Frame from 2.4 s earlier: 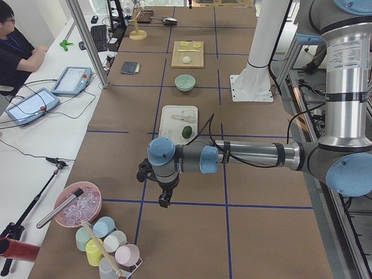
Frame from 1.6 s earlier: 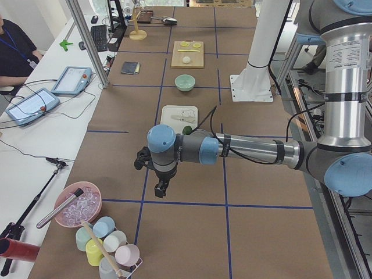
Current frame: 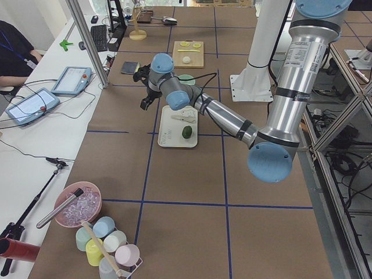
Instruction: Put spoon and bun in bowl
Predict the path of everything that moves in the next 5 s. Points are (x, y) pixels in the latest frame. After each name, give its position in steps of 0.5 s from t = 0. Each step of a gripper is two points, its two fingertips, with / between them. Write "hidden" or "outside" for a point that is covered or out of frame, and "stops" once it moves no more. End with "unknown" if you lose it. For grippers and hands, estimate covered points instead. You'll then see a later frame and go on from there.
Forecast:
white spoon: (183, 118) (183, 118) (183, 118) (183, 118) (183, 116) (182, 110) (182, 104) (182, 95) (183, 86) stops
robot's left gripper: (145, 109)/(157, 98) (162, 116)/(169, 105) (174, 118)/(178, 108) (176, 121)/(179, 112) (177, 121)/(179, 114) (178, 118)/(178, 116) (176, 106)/(175, 104) (175, 91)/(174, 90) (179, 86)/(178, 84) (181, 86)/(180, 84) (184, 88)/(182, 79)

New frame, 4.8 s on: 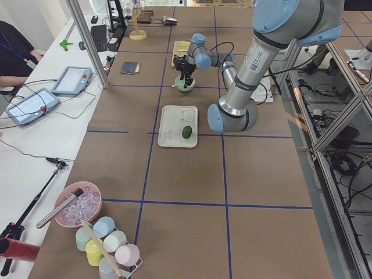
white bun: hidden hidden hidden (186, 59) (186, 59) (186, 59) (186, 59) (186, 62) (184, 72) (184, 79) (187, 82)
robot's left gripper: (184, 88)/(181, 81) (174, 91)/(176, 81) (147, 119)/(155, 107) (144, 165)/(154, 149) (151, 188)/(160, 170) stops
robot's right gripper: (182, 4)/outside (181, 4)/outside (180, 10)/(177, 5) (182, 25)/(181, 21) (188, 46)/(187, 40) (187, 59)/(186, 53) (186, 61)/(185, 57) (183, 60)/(183, 60) (182, 67)/(183, 67) (181, 82)/(182, 79) (179, 73)/(181, 65)

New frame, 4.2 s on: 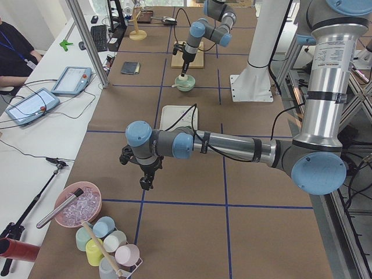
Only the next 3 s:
white bun: (183, 77) (186, 80) (188, 83) stops
robot's left gripper: (151, 187)/(160, 169) (151, 187)/(160, 169) (152, 188)/(161, 170) (156, 193)/(164, 174) (157, 199)/(164, 179) stops
robot's right gripper: (182, 76)/(182, 75) (181, 82)/(183, 76) (174, 60)/(175, 52) (169, 31)/(167, 24) (179, 10)/(178, 3) (184, 5)/outside (184, 5)/outside

